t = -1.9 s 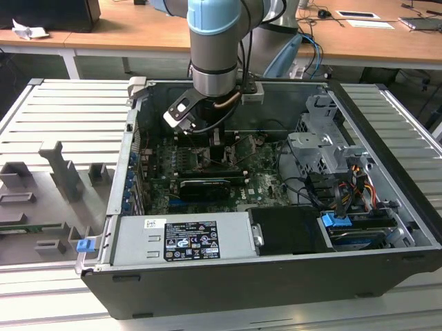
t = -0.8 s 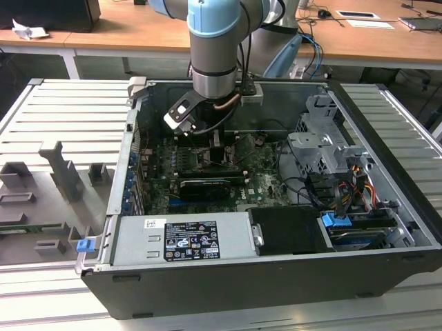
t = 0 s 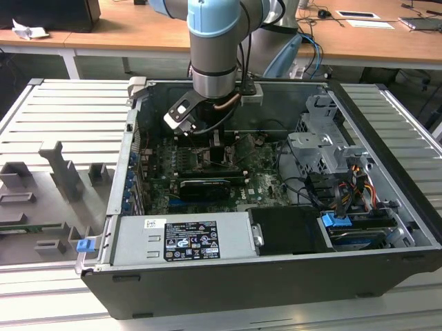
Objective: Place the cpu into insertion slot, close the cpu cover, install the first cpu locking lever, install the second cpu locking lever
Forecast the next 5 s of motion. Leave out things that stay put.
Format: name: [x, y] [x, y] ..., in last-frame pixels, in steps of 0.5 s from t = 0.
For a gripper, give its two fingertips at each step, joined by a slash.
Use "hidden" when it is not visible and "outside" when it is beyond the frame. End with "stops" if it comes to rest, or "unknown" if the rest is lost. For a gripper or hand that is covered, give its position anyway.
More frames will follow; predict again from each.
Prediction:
gripper: [216, 169]/[214, 153] [216, 167]/[214, 151] [215, 159]/[215, 157] [215, 157]/[215, 157] [215, 157]/[215, 157] [215, 156]/[215, 156] stops

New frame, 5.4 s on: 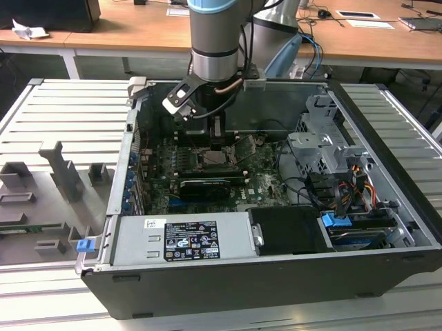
gripper: [216, 151]/[216, 151] [216, 149]/[216, 149] [221, 149]/[221, 149] [221, 148]/[221, 148] [222, 145]/[222, 145] [222, 142]/[222, 142] [222, 140]/[222, 140] [222, 139]/[222, 139] stops

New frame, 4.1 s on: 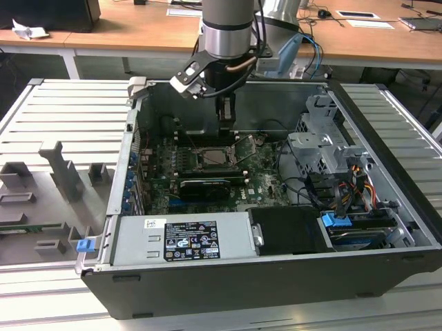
gripper: [223, 138]/[223, 138] [224, 138]/[224, 138] [226, 138]/[226, 138] [227, 138]/[227, 138] [228, 138]/[228, 138] [229, 138]/[229, 138] [230, 138]/[229, 138] [230, 138]/[230, 138] [231, 138]/[231, 138] [232, 138]/[232, 138] [235, 138]/[235, 137]

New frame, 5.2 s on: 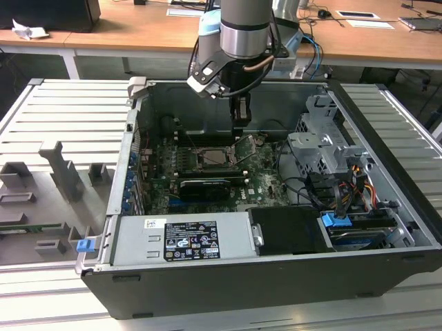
gripper: [236, 138]/[236, 137] [239, 137]/[239, 137] [242, 137]/[242, 137] [244, 137]/[244, 137] [246, 137]/[246, 137] [248, 137]/[248, 137] [250, 137]/[250, 137] [252, 137]/[252, 137] [254, 137]/[254, 137] [255, 137]/[255, 137] [257, 137]/[257, 137]

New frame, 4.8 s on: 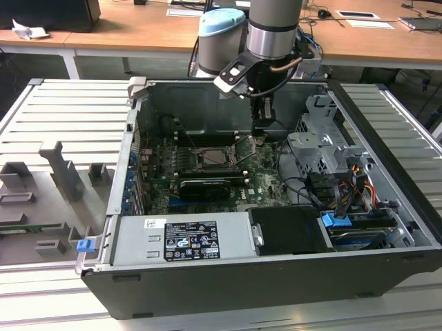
gripper: [257, 137]/[257, 137] [259, 137]/[259, 137] [261, 137]/[261, 137] [263, 137]/[263, 137] [265, 137]/[265, 137] [268, 137]/[268, 137] [267, 140]/[267, 140] [266, 143]/[266, 143] [266, 144]/[266, 144] [265, 146]/[265, 145] [261, 146]/[261, 146]

